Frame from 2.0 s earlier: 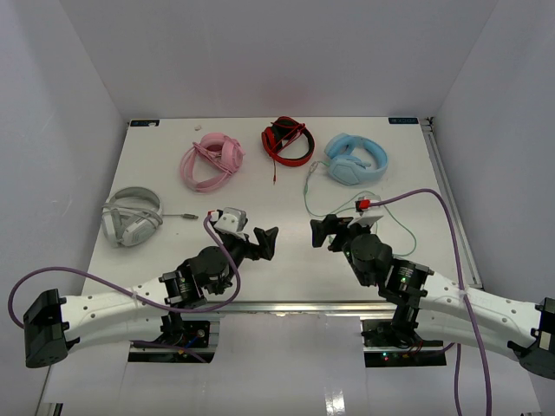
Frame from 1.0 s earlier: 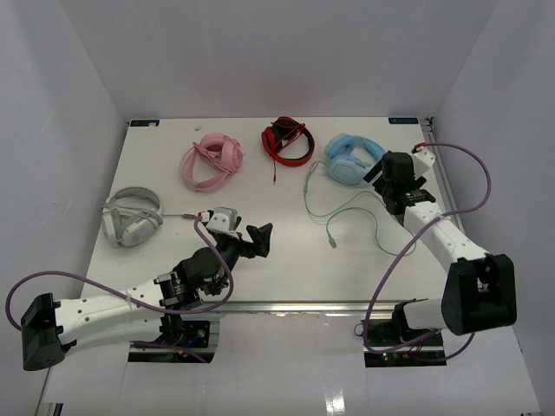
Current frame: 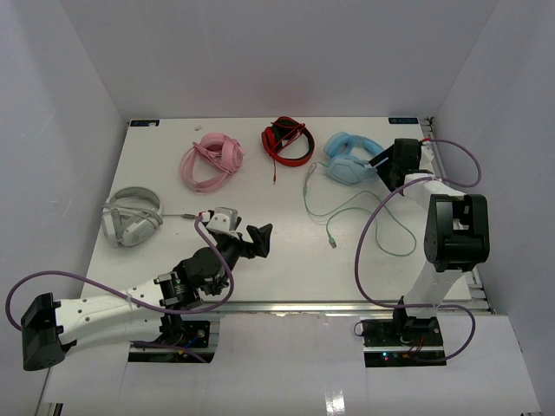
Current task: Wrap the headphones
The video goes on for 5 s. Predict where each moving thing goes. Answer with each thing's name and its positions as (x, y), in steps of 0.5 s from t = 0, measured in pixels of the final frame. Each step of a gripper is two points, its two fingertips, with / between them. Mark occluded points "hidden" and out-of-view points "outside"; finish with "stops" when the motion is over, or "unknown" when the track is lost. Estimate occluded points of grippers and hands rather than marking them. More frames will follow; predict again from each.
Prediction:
light blue headphones: (355, 159) (354, 160) (353, 161) (329, 179) (302, 224) (298, 250) (296, 256) (300, 258) (298, 252) (277, 221) (254, 167)
green headphone cable: (356, 211) (356, 213) (356, 216) (355, 227) (347, 246) (341, 258) (340, 260) (341, 261) (342, 264) (340, 254) (341, 218)
robot's left gripper: (242, 217)/(271, 224) (242, 217)/(271, 224) (241, 217)/(270, 224) (260, 193)/(290, 203) (283, 195)/(310, 215) (272, 208)/(293, 230) (274, 211)/(289, 230) (278, 216)/(284, 224) (283, 223)/(284, 224) (226, 213)/(228, 213) (208, 163)/(210, 163)
robot's right gripper: (373, 163)/(385, 180) (373, 167)/(383, 183) (379, 175)/(381, 176) (368, 151)/(370, 152) (321, 215)/(323, 214) (315, 225)/(317, 224) (313, 227)/(314, 226) (313, 230)/(315, 229) (312, 232)/(336, 221) (323, 212)/(347, 201) (305, 225)/(324, 205)

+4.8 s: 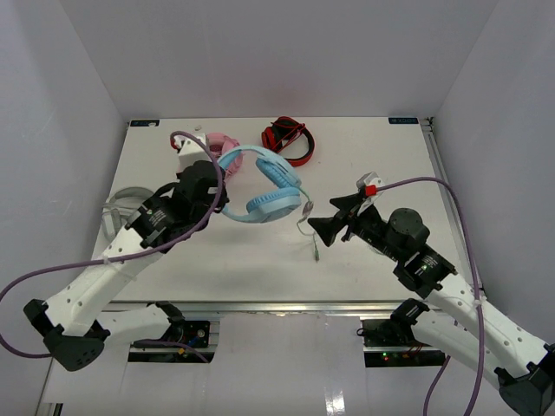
light blue headphones: (259, 185) (245, 157) (234, 159) (214, 154) (183, 150) (184, 157) (202, 160) (220, 157) (243, 154) stops
green headphone cable: (334, 231) (338, 217) (325, 226) (314, 220) (296, 204) (296, 191) (303, 179) (308, 184) (323, 213) (322, 220) (320, 224)
robot's left gripper: (216, 184)/(217, 184) (192, 154)/(193, 154) (187, 160)/(188, 160) (173, 154)/(174, 154) (127, 153)/(128, 152) (149, 163)/(150, 163) (154, 162)/(155, 161) (182, 159)/(183, 159) (198, 146)/(199, 146) (190, 141)/(192, 140) (200, 149)/(202, 149)
robot's right gripper: (309, 218)/(329, 201) (299, 226)/(317, 200) (298, 227)/(313, 196) (290, 228)/(301, 205) (295, 215)/(306, 204) (307, 135)/(308, 134) (312, 145)/(312, 145) (355, 94)/(355, 94) (328, 168)/(328, 168) (303, 225)/(317, 208) (288, 231)/(295, 212)

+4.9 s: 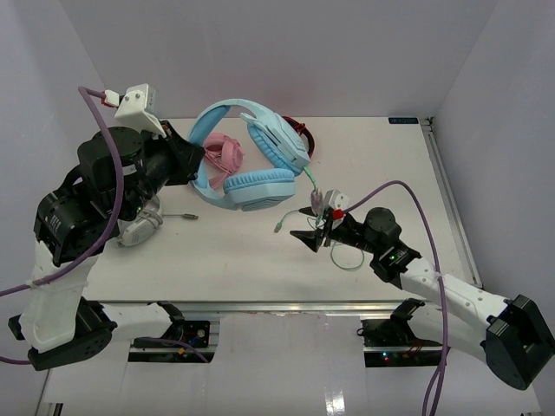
light blue headphones: (250, 155) (238, 155) (228, 156) (225, 159) (266, 224) (279, 255) (276, 253) (267, 238) (259, 217) (258, 199) (256, 200)
green headphone cable: (321, 224) (319, 224) (316, 224) (315, 225) (316, 252) (310, 263) (304, 249) (303, 237) (295, 234) (284, 231) (279, 233)
robot's left gripper: (201, 149)/(202, 148) (190, 150)/(191, 149) (180, 151)/(181, 151) (177, 155)/(179, 155) (234, 189)/(235, 190) (266, 223)/(267, 224) (250, 226)/(251, 227) (230, 217)/(231, 217) (213, 202)/(214, 202) stops
robot's right gripper: (290, 230)/(299, 211) (287, 234)/(293, 218) (292, 234)/(295, 225) (292, 233)/(292, 233) (289, 228)/(289, 228) (278, 220)/(278, 220) (286, 190)/(286, 190) (293, 193)/(293, 193) (278, 205)/(278, 205) (258, 204)/(258, 204) (242, 216)/(243, 216)

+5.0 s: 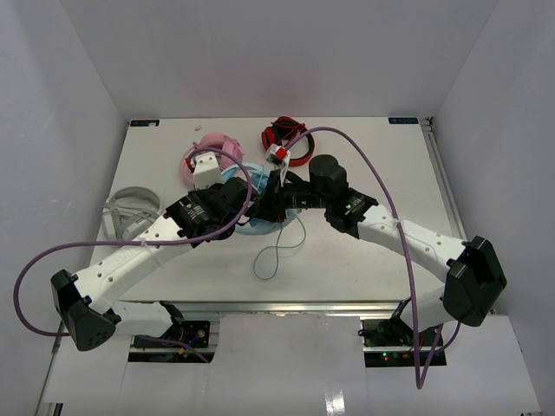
light blue headphones: (257, 199) (253, 206) (253, 199) (253, 191) (252, 186) (253, 183) (256, 183) (248, 177) (239, 178) (247, 191) (256, 187)
green headphone cable: (279, 232) (276, 236) (274, 232) (271, 227) (269, 222) (274, 210) (273, 206) (275, 196) (272, 197) (275, 199) (279, 198)
robot's left gripper: (213, 203)/(215, 203) (211, 211)/(212, 210) (210, 205)/(211, 204) (211, 203)/(212, 202) (213, 205)/(214, 204) (218, 205)/(219, 204) (225, 208)/(225, 207) (216, 203)/(217, 202) (203, 202)/(204, 201) (209, 207)/(210, 206) (222, 201)/(223, 200)
robot's right gripper: (243, 213)/(244, 213) (240, 223)/(241, 221) (236, 236)/(236, 233) (244, 241)/(244, 241) (253, 238)/(253, 238) (257, 246)/(261, 242) (251, 240)/(256, 233) (258, 236)/(258, 236) (280, 241)/(280, 241) (293, 226)/(293, 226) (279, 240)/(279, 240)

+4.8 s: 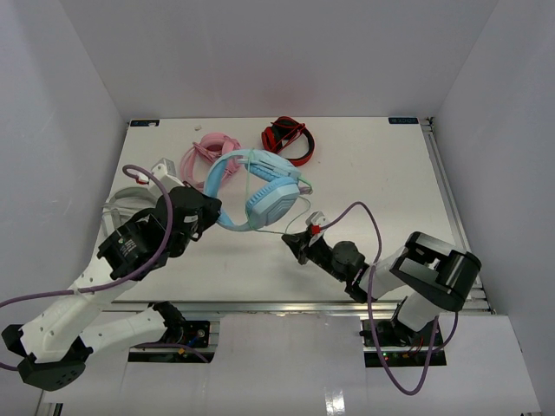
light blue headphones: (253, 190) (261, 182) (277, 201) (286, 232) (285, 246) (276, 233) (271, 224) (265, 222) (257, 217) (256, 211) (259, 208)
green headphone cable: (278, 199) (282, 196) (286, 209) (290, 229) (293, 238) (287, 229) (283, 220) (279, 215) (272, 212) (272, 205) (277, 205)
robot's left gripper: (218, 202)/(219, 201) (227, 198)/(228, 197) (237, 195)/(238, 194) (254, 217)/(255, 217) (261, 227)/(262, 228) (244, 210)/(245, 211) (232, 197)/(234, 198) (229, 194)/(230, 195) (217, 192)/(218, 192) stops
robot's right gripper: (283, 235)/(283, 235) (274, 242)/(274, 242) (268, 246)/(268, 246) (294, 222)/(294, 222) (309, 202)/(309, 202) (306, 196)/(306, 196) (297, 201)/(297, 201) (295, 203)/(295, 203) (285, 206)/(285, 206) (286, 189)/(286, 189) (285, 197)/(285, 197)

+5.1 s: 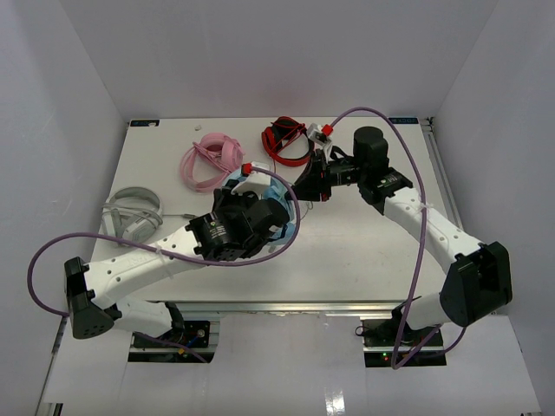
light blue headphones: (260, 208) (274, 197) (271, 188) (267, 186) (270, 183) (269, 177) (265, 179) (265, 178) (264, 176) (263, 175) (273, 199)
green headphone cable: (278, 205) (301, 209) (290, 220) (277, 225) (272, 221) (271, 208) (273, 204) (271, 202) (270, 194) (269, 190) (272, 204)
robot's left gripper: (217, 190)/(219, 190) (230, 184)/(231, 184) (227, 187)/(228, 187) (223, 187)/(224, 187) (225, 195)/(226, 194) (225, 192)/(226, 191) (227, 198)/(228, 197) (228, 199)/(229, 199) (228, 199)/(229, 199) (227, 197)/(228, 196) (235, 204)/(236, 204)
robot's right gripper: (284, 196)/(284, 196) (280, 205)/(280, 204) (267, 212)/(267, 211) (259, 226)/(259, 226) (259, 228)/(259, 228) (264, 240)/(264, 239) (267, 238)/(268, 237) (263, 245)/(264, 244) (264, 252)/(266, 250) (272, 261)/(272, 261) (277, 249)/(277, 249)

